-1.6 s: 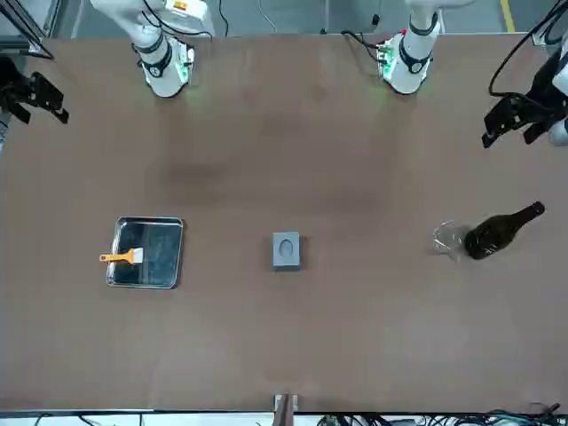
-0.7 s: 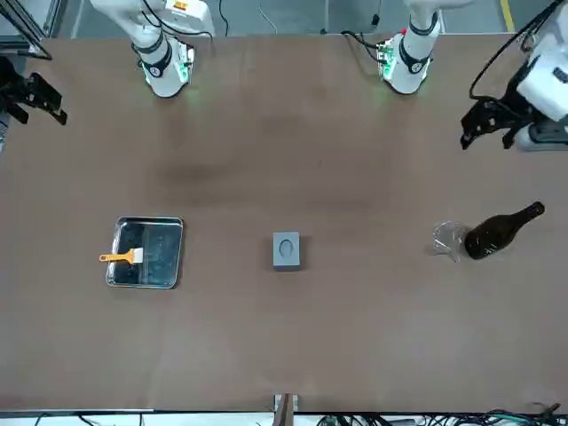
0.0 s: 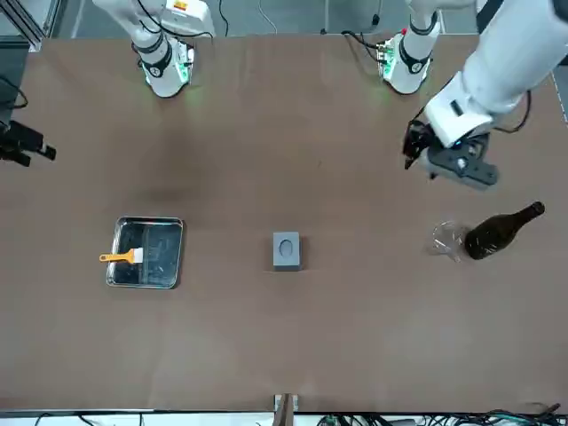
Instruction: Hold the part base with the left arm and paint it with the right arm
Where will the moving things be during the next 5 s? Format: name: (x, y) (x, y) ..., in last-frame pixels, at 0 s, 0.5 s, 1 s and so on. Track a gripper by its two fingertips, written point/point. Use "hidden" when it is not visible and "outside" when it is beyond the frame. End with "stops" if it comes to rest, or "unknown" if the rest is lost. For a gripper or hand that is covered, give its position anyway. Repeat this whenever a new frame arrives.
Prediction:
left gripper: (54, 158)/(28, 165) (67, 195)/(52, 202) (81, 232)/(76, 239) (90, 252)/(89, 257) (94, 257)/(93, 262) (100, 253)/(99, 257) (103, 256)/(103, 260) (107, 256)/(107, 259) stops
right gripper: (406, 169)/(431, 179) (373, 190)/(393, 200) (339, 212)/(355, 221) (315, 226)/(331, 236) (305, 236)/(320, 246) (298, 241)/(312, 251) (293, 241)/(306, 251) (292, 242)/(302, 251) stops

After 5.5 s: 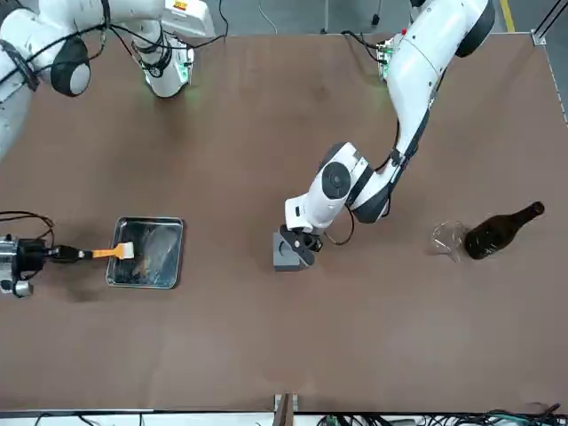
orange-handled paintbrush: (112, 252) (107, 254) (104, 256) (113, 260) (129, 261) (143, 260) (157, 254) (163, 248) (148, 251) (133, 253) (124, 258)
left gripper: (93, 254)/(93, 256) (92, 254)/(92, 257) (94, 254)/(94, 258) (110, 255)/(110, 259) (128, 256)/(126, 260) (143, 254)/(141, 259) (156, 249)/(154, 253) (161, 242)/(158, 247) (144, 246)/(142, 251) (127, 250)/(125, 253) (117, 255)/(116, 259)

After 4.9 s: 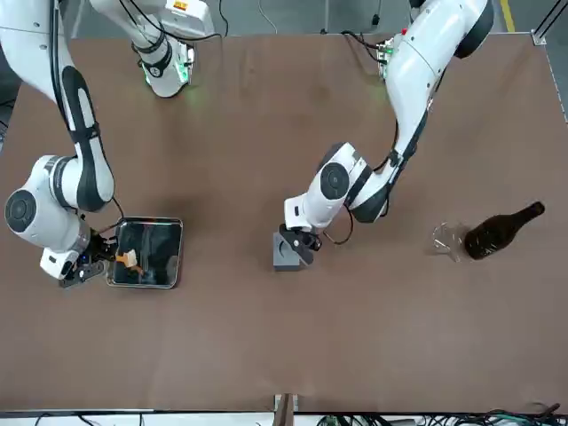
orange-handled paintbrush: (125, 258) (121, 256) (126, 257) (170, 277) (199, 296) (214, 303) (227, 298) (239, 282) (247, 274) (255, 270) (254, 261)
left gripper: (118, 256)/(116, 259) (115, 253)/(113, 257) (120, 254)/(118, 257) (160, 273)/(158, 276) (188, 292)/(186, 295) (200, 297)/(198, 301) (212, 293)/(211, 297) (221, 277)/(220, 282) (229, 270)/(228, 275) (239, 267)/(239, 272) (241, 258)/(241, 263)

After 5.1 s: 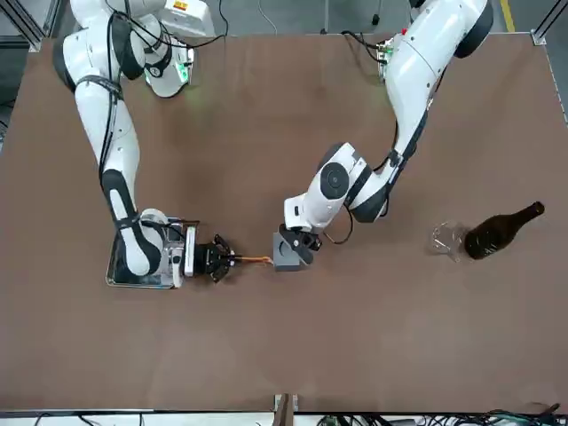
orange-handled paintbrush: (254, 259) (254, 245) (254, 237) (249, 241) (253, 243) (253, 254) (253, 265) (240, 277) (206, 291) (162, 272) (130, 254)
left gripper: (241, 256)/(241, 261) (244, 244)/(244, 248) (244, 236)/(244, 241) (238, 241)/(238, 245) (240, 242)/(240, 247) (240, 252)/(240, 256) (239, 263)/(239, 267) (225, 274)/(225, 278) (190, 288)/(190, 293) (145, 271)/(145, 274) (112, 251)/(112, 256)

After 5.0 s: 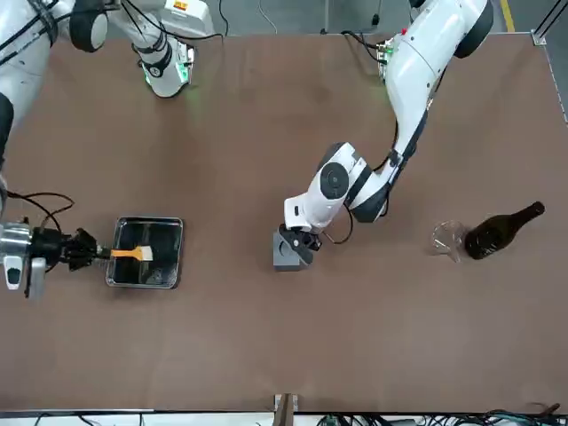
left gripper: (112, 251)/(112, 256) (109, 252)/(109, 256) (106, 252)/(106, 256) (106, 254)/(106, 257) (108, 253)/(107, 256) (106, 251)/(105, 255) (97, 248)/(96, 252) (88, 245)/(86, 249) (79, 241)/(77, 246) (62, 228)/(54, 231) (61, 201)/(34, 202)
right gripper: (293, 244)/(300, 250) (296, 241)/(310, 251) (300, 238)/(319, 251) (350, 226)/(375, 241) (388, 171)/(422, 184) (440, 156)/(481, 160) (455, 147)/(496, 150) (469, 138)/(512, 141) (484, 130)/(527, 131) (482, 140)/(525, 139) (480, 144)/(523, 142)

